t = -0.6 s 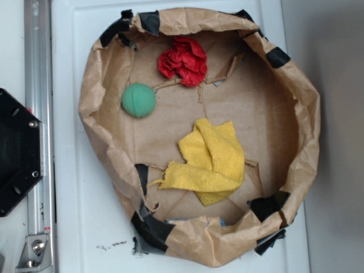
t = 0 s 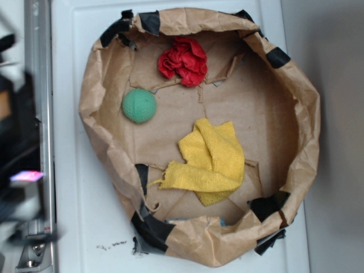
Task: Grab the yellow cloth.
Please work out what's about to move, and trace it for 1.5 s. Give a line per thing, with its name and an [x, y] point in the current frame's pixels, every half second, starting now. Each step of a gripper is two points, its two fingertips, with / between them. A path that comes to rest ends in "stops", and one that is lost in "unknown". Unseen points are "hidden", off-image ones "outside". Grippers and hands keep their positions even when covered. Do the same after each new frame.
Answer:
black robot gripper: outside [148, 106]/[195, 95] [178, 140]/[224, 145] [194, 158]/[241, 161]

